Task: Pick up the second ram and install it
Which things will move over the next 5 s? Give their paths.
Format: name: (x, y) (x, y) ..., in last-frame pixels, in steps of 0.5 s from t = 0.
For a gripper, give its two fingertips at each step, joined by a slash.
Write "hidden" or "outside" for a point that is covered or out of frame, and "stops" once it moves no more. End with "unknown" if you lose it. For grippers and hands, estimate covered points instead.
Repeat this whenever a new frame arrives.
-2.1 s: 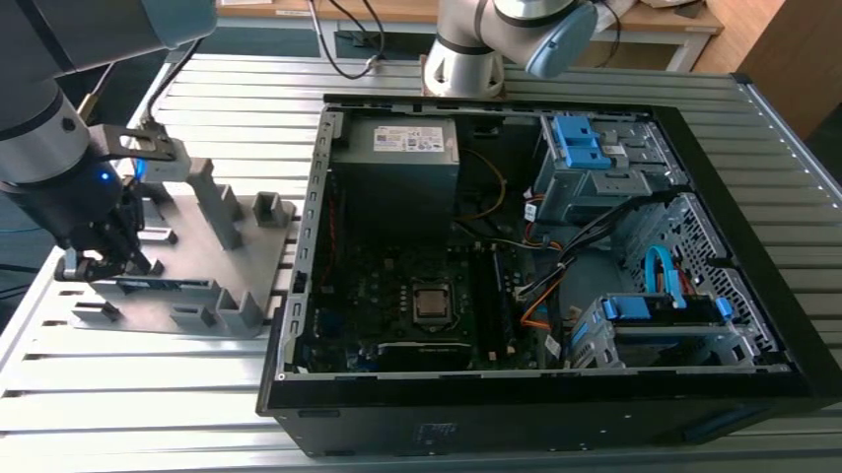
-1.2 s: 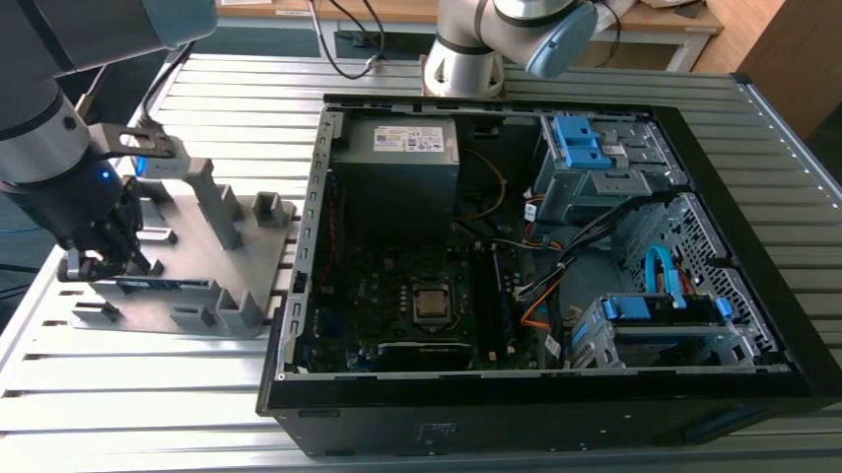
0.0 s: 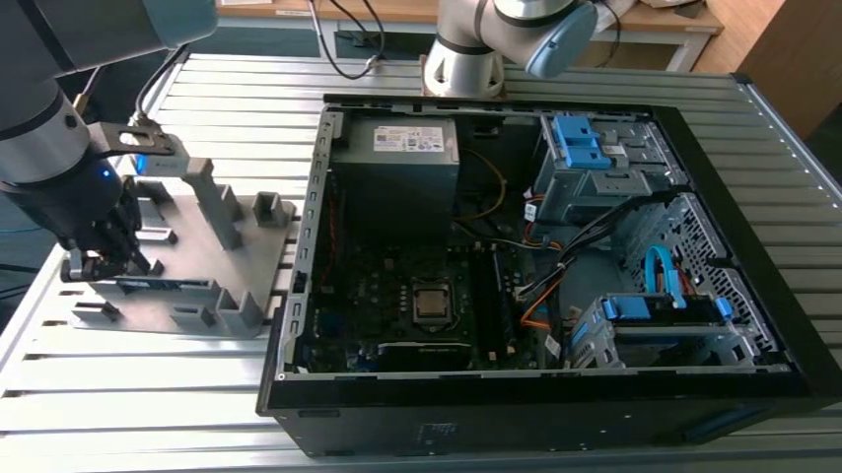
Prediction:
gripper: (136, 270)/(136, 270) (139, 263)/(134, 278) (146, 266)/(138, 285) (155, 271)/(146, 290) (156, 272)/(148, 291) (156, 274)/(148, 293) (157, 274)/(149, 294) (157, 274)/(149, 293) (155, 279)/(151, 288) stops

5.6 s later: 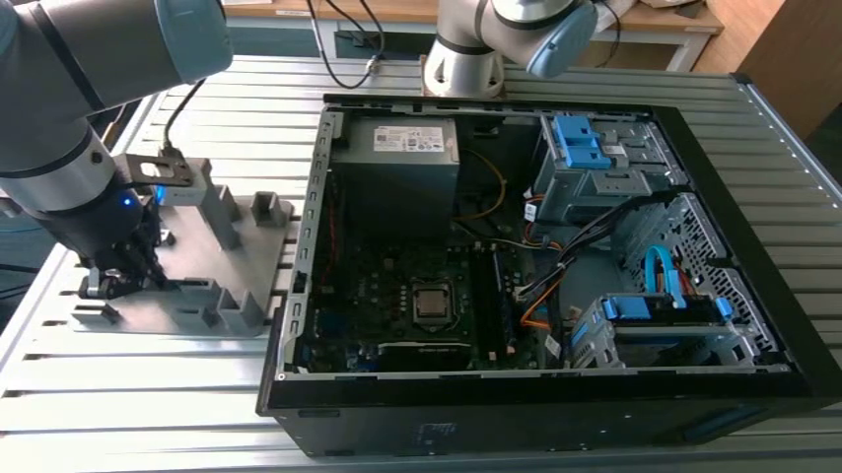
RAM stick: (153, 285) (150, 282) (147, 279) (145, 276) (142, 271) (140, 269) (138, 266) (136, 263) (133, 258) (129, 254) (126, 249)
gripper: (153, 282)/(152, 285) (152, 280)/(151, 283) (149, 276)/(148, 279) (146, 273)/(145, 276) (143, 269)/(141, 272) (140, 265)/(139, 268) (137, 262)/(136, 265) (135, 259)/(133, 262) (131, 255)/(130, 258) (128, 250)/(126, 254) (124, 247)/(123, 250)

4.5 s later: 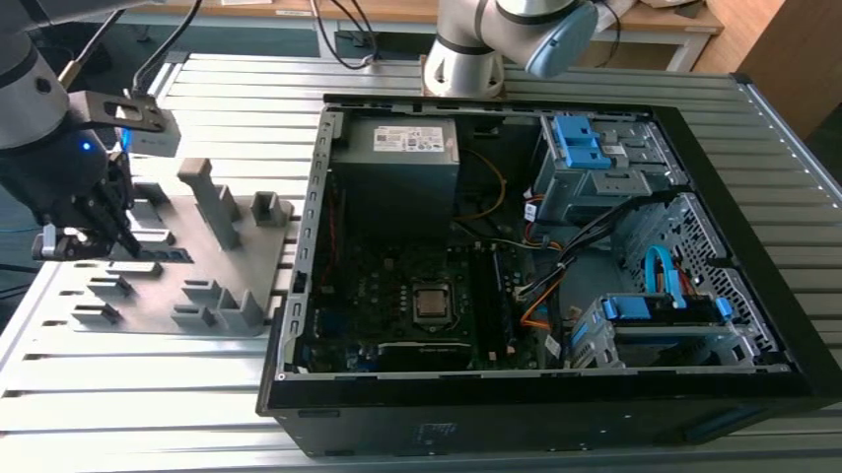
RAM stick: (129, 254) (126, 249) (124, 246) (121, 242) (119, 239) (116, 236) (113, 231) (109, 227) (106, 223) (100, 217) (96, 212)
gripper: (128, 250)/(126, 254) (124, 247)/(123, 250) (122, 243)/(120, 246) (119, 240)/(118, 243) (116, 237)/(115, 240) (113, 233)/(111, 236) (109, 228)/(107, 231) (105, 223)/(103, 226) (102, 219)/(100, 222) (97, 214)/(96, 217) (92, 208)/(90, 211)

